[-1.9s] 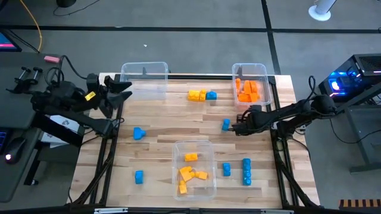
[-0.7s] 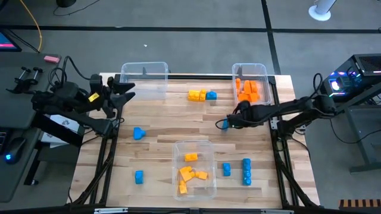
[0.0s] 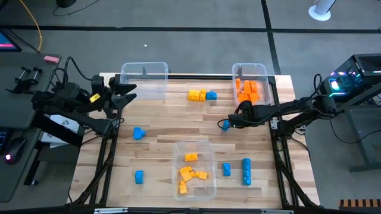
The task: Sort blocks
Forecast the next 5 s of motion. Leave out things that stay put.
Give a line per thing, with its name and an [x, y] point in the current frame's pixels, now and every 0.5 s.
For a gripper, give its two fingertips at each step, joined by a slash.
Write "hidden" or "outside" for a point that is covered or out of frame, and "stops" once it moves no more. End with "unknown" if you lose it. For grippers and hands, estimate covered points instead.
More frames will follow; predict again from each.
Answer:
yellow stepped block: hidden [249, 139] [249, 139] [250, 139] [250, 139] [252, 139] [230, 142] [205, 150] [198, 158] [192, 166] [192, 166]
small yellow block: [201, 175] [201, 175] [201, 175] [201, 175] [201, 175] [200, 177] [199, 179] [199, 181] [199, 187] [199, 193] [199, 193]
robot's left gripper: [137, 86]/[137, 94] [138, 86]/[138, 95] [139, 89]/[138, 98] [139, 89]/[138, 97] [139, 89]/[138, 97] [139, 88]/[138, 97] [128, 78]/[126, 89] [131, 81]/[130, 92] [143, 82]/[146, 93] [186, 82]/[190, 90] [187, 85]/[191, 92]
robot's right gripper: [245, 117]/[245, 117] [240, 126]/[240, 126] [242, 143]/[244, 139] [246, 144]/[248, 133] [248, 144]/[250, 133] [255, 142]/[255, 137] [235, 147]/[236, 143] [200, 162]/[202, 157] [192, 149]/[195, 139] [200, 103]/[204, 92] [217, 99]/[222, 85]

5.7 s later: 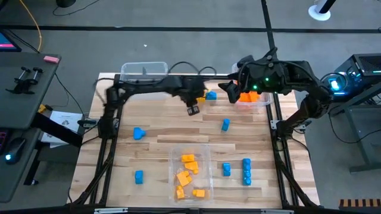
large yellow block: [193, 96] [193, 96] [193, 96] [193, 96] [194, 98] [194, 101] [194, 119] [193, 124] stops
robot's left gripper: [194, 101]/[194, 102] [193, 93]/[193, 93] [199, 86]/[199, 86] [199, 86]/[199, 86] [197, 87]/[197, 87] [195, 92]/[195, 92] [194, 111]/[194, 111] [186, 100]/[186, 100] [191, 122]/[192, 123] [192, 123]/[192, 133] [193, 117]/[191, 126]
robot's right gripper: [219, 85]/[228, 77] [219, 81]/[229, 74] [219, 80]/[229, 74] [218, 81]/[228, 75] [218, 85]/[227, 77] [218, 87]/[227, 79] [217, 86]/[226, 79] [216, 81]/[225, 74] [230, 89]/[238, 78] [247, 86]/[253, 73] [247, 84]/[255, 74]

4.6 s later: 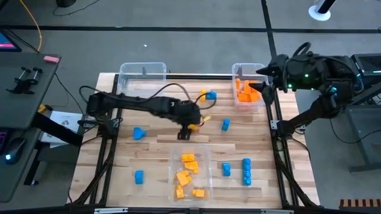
large yellow block: [193, 124] [193, 123] [194, 123] [194, 121] [195, 119] [196, 118] [197, 122] [194, 138] [192, 155] [193, 174] [194, 182]
robot's left gripper: [193, 118]/[193, 129] [193, 117]/[191, 126] [194, 121]/[193, 122] [195, 119]/[194, 121] [195, 115]/[193, 121] [195, 113]/[193, 120] [195, 118]/[195, 120] [194, 115]/[194, 118] [184, 163]/[183, 166] [195, 148]/[196, 158] [185, 103]/[190, 108]
robot's right gripper: [248, 85]/[255, 73] [246, 84]/[254, 73] [244, 84]/[252, 74] [244, 83]/[252, 74] [244, 84]/[252, 74] [244, 84]/[252, 74] [243, 85]/[252, 75] [244, 84]/[252, 73] [244, 89]/[250, 76] [244, 90]/[249, 77] [228, 89]/[237, 79]

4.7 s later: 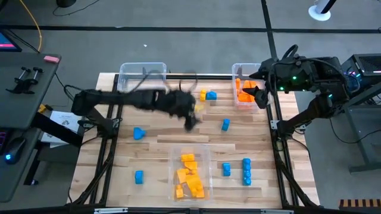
small yellow block: [203, 95] [203, 95] [203, 95] [203, 95] [203, 95] [203, 95] [203, 95] hidden [198, 118] [192, 158] hidden
robot's left gripper: [196, 111]/[201, 119] [178, 104]/[181, 109] [162, 101]/[163, 106] [164, 100]/[164, 105] [164, 100]/[164, 105] [164, 100]/[164, 106] [164, 100]/[164, 106] [164, 95]/[163, 101] [165, 94]/[164, 97] [165, 115]/[160, 117] [152, 150]/[142, 156]
robot's right gripper: [242, 90]/[249, 78] [212, 87]/[221, 79] [200, 95]/[210, 93] [198, 96]/[208, 94] [198, 94]/[206, 94] [199, 97]/[207, 97] [199, 97]/[206, 97] [202, 95]/[206, 95] [201, 127]/[203, 123] [194, 164]/[196, 157] [191, 163]/[197, 157]

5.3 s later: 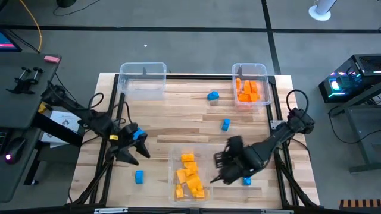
small blue block: [226, 125] hidden [226, 125] hidden hidden hidden hidden [152, 74] [152, 81] [151, 85] [151, 85]
robot's left gripper: [149, 158]/[139, 165] [154, 151]/[145, 157] [158, 132]/[153, 137] [160, 133]/[153, 139] [158, 137]/[150, 142] [156, 103]/[150, 111] [150, 75]/[149, 82] [152, 82]/[149, 89] [147, 82]/[142, 90] [149, 87]/[144, 96] [172, 106]/[171, 114]
robot's right gripper: [223, 154]/[233, 152] [220, 127]/[228, 128] [222, 121]/[230, 121] [223, 121]/[231, 123] [222, 118]/[229, 120] [202, 110]/[206, 108] [170, 88]/[173, 87] [150, 75]/[153, 74] [147, 71]/[156, 69] [189, 91]/[198, 81] [230, 127]/[241, 122]

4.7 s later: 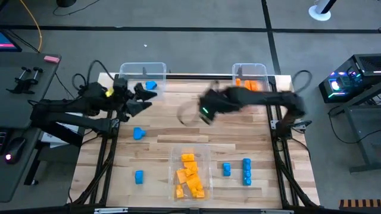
robot's left gripper: [157, 95]/[152, 103] [157, 120]/[160, 128] [131, 137]/[139, 142] [140, 128]/[143, 137] [144, 128]/[143, 138] [143, 127]/[143, 137] [141, 127]/[141, 137] [144, 131]/[144, 133] [159, 86]/[160, 89] [139, 60]/[145, 64] [151, 101]/[157, 107]
robot's right gripper: [208, 109]/[216, 99] [228, 132]/[238, 128] [223, 136]/[232, 132] [218, 131]/[227, 127] stops

